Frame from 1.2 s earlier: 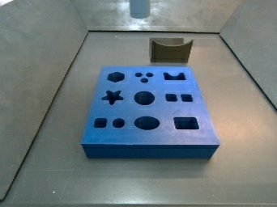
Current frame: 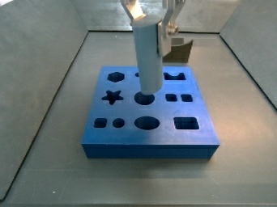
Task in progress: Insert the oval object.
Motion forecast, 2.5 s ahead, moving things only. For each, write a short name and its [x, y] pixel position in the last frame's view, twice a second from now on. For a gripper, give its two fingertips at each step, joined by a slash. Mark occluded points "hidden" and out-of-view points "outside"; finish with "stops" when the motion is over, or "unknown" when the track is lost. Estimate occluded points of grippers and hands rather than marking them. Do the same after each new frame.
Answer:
gray-blue oval peg: [148, 55] [146, 63] [144, 71] [153, 93] [149, 99] hidden
blue board with shaped holes: [150, 112] [150, 112] [150, 112] [150, 112] [149, 113] [144, 113]
robot gripper: [138, 45]/[165, 54] [137, 53]/[160, 65] [135, 61]/[154, 77] [148, 82]/[158, 99] [143, 93]/[151, 109] [133, 106]/[138, 122]

